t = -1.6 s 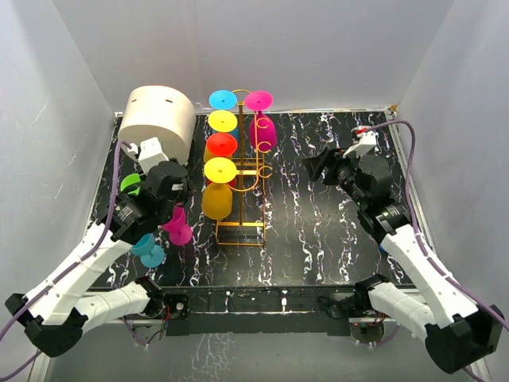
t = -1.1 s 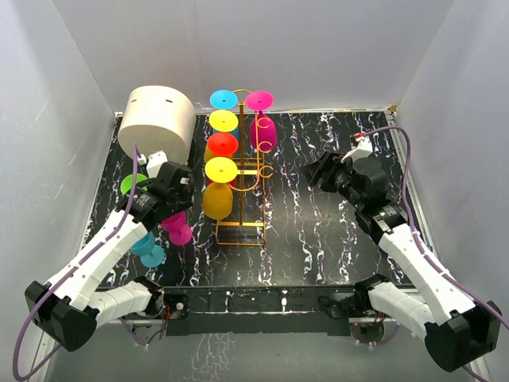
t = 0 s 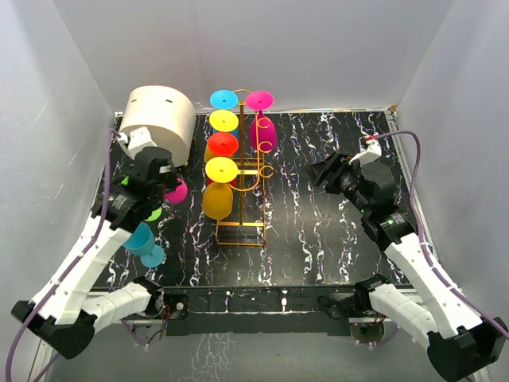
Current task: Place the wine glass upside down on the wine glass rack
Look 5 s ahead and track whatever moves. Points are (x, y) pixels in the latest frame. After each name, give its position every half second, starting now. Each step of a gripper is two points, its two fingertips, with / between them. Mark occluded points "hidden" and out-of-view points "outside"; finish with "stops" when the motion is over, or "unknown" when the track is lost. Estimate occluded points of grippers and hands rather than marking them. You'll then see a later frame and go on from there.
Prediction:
pink wine glass: (162, 179) (165, 141) (168, 102) (230, 102) (290, 112) (309, 124) (314, 126) (322, 125) (331, 134) (332, 160) (323, 172)
robot's left gripper: (168, 174)/(169, 174) (140, 139)/(141, 139) (161, 112)/(162, 112) (226, 97)/(227, 98) (280, 118)/(281, 118) (304, 136)/(305, 137) (312, 145)/(313, 146) (312, 146)/(316, 153) (284, 144)/(300, 164) (291, 143)/(307, 157) (312, 155)/(327, 155)
robot's right gripper: (306, 165)/(321, 169) (312, 161)/(325, 166) (311, 159)/(323, 166) (319, 154)/(326, 160) (332, 137)/(329, 145) (342, 117)/(331, 130) (335, 117)/(329, 124) (335, 117)/(332, 119) (361, 112)/(361, 113) (339, 140)/(342, 139) (320, 157)/(323, 154)

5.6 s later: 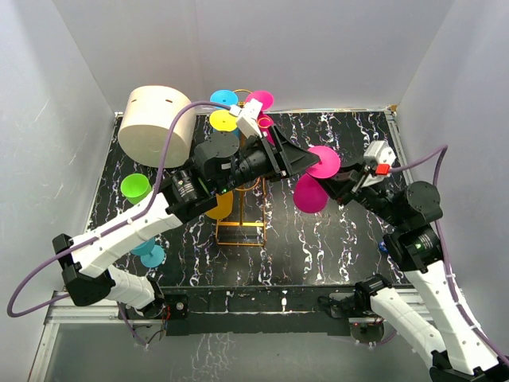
pink wine glass: (316, 181) (309, 173) (302, 165) (295, 152) (286, 144) (277, 135) (270, 134) (264, 135) (261, 135) (257, 137) (261, 141)
robot's left gripper: (309, 161)/(319, 158) (317, 156)/(319, 155) (309, 150)/(309, 149) (302, 118)/(303, 117) (295, 108)/(295, 107) (283, 103)/(284, 103) (274, 111)/(275, 111) (268, 107)/(269, 107) (265, 108)/(265, 107) (260, 109)/(261, 108) (254, 114)/(257, 112)
robot's right gripper: (310, 169)/(312, 165) (307, 176)/(309, 173) (304, 175)/(311, 165) (317, 186)/(336, 167) (325, 187)/(346, 170) (326, 185)/(348, 169) (329, 183)/(352, 170) stops

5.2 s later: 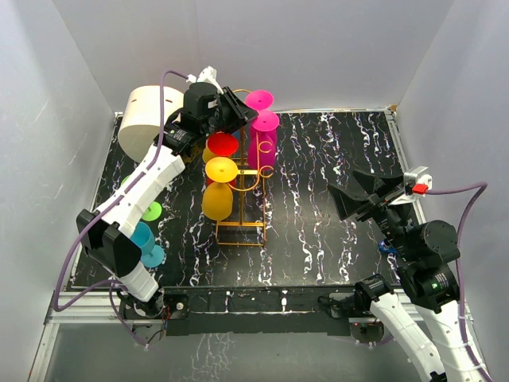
green wine glass: (140, 195) (140, 195) (140, 195) (140, 195) (140, 195) (141, 195) (142, 195) (136, 179) (133, 137) (157, 95) (197, 78)
robot's left gripper: (252, 116)/(256, 113) (243, 114)/(252, 109) (204, 111)/(223, 105) (144, 144)/(163, 135) (140, 175)/(156, 167) (144, 183)/(154, 178) (148, 183)/(149, 182) (141, 167)/(142, 167) (135, 134)/(136, 133) (147, 93)/(148, 93) (173, 71)/(173, 71)
robot's right gripper: (329, 183)/(352, 170) (327, 184)/(350, 172) (328, 182)/(350, 172) (325, 181)/(345, 174) (322, 183)/(341, 178) (320, 184)/(339, 179) (322, 184)/(341, 180) (322, 181)/(339, 180) (316, 179)/(329, 181) (309, 178)/(321, 180) (320, 169)/(326, 170)

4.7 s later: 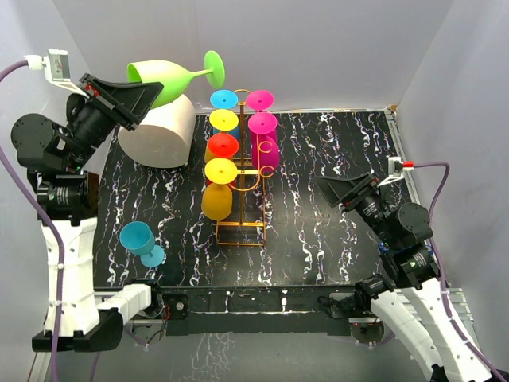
green wine glass: (171, 80) (213, 77) (257, 93) (301, 109) (323, 118) (327, 122) (332, 135) (340, 155) (344, 173) (322, 180) (312, 179)
robot's left gripper: (159, 81)/(160, 82) (193, 74)/(193, 74) (276, 101)/(277, 101) (315, 127)/(315, 128) (318, 129)/(318, 131) (321, 138)/(322, 139) (316, 142)/(322, 150) (279, 139)/(293, 157) (283, 153)/(298, 169) (296, 161)/(314, 162) (305, 160)/(314, 157)
robot's right gripper: (314, 175)/(323, 177) (323, 165)/(327, 166) (339, 145)/(336, 150) (363, 119)/(350, 131) (356, 117)/(346, 130) (350, 114)/(341, 124) (345, 119)/(342, 122) (369, 132)/(369, 133) (350, 158)/(353, 157) (321, 166)/(324, 164) (308, 165)/(311, 163)

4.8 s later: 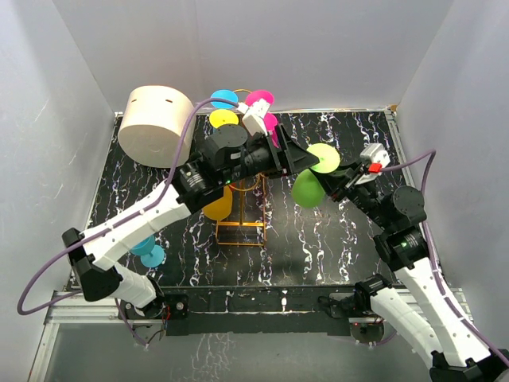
green wine glass: (314, 177) (309, 182) (307, 183) (292, 172) (281, 162) (274, 161) (266, 161) (259, 160) (256, 162) (262, 166) (262, 166)
robot's left gripper: (304, 162)/(317, 159) (305, 154)/(309, 153) (307, 153)/(308, 152) (288, 139)/(289, 139) (284, 135)/(284, 134) (275, 131)/(276, 130) (263, 132)/(264, 131) (257, 131)/(258, 130) (250, 135)/(252, 134) (241, 137)/(245, 135) (232, 133)/(240, 131)
robot's right gripper: (311, 164)/(314, 162) (305, 170)/(308, 167) (306, 171)/(308, 168) (293, 172)/(307, 157) (304, 174)/(321, 158) (313, 185)/(333, 168) stops

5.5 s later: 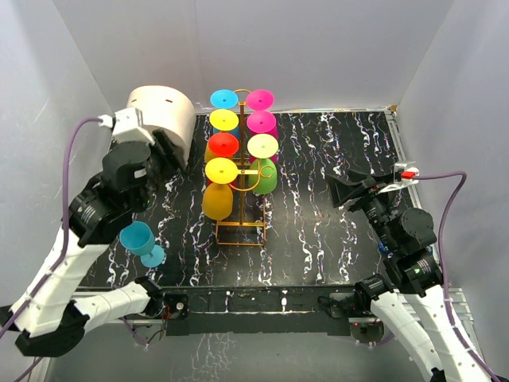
blue wine glass: (142, 243) (142, 243) (142, 243) (142, 242) (142, 230) (134, 187) (145, 119) (199, 82) (260, 87) (311, 100) (328, 115)
robot's left gripper: (166, 153)/(182, 148) (143, 215)/(169, 206) (142, 226)/(164, 218) (146, 225)/(157, 219) (151, 221)/(152, 221) (139, 177)/(140, 176) (139, 111)/(140, 110) (188, 81)/(189, 81) (264, 96)/(264, 96) (292, 101)/(293, 101) (310, 117)/(310, 117)
robot's right gripper: (328, 174)/(348, 170) (337, 176)/(355, 181) (335, 180)/(352, 187) (338, 181)/(354, 189) (341, 181)/(358, 190) (342, 180)/(359, 189) (341, 179)/(358, 188) (323, 175)/(335, 182) (324, 154)/(324, 160) (345, 121)/(334, 130) (356, 108)/(348, 118)

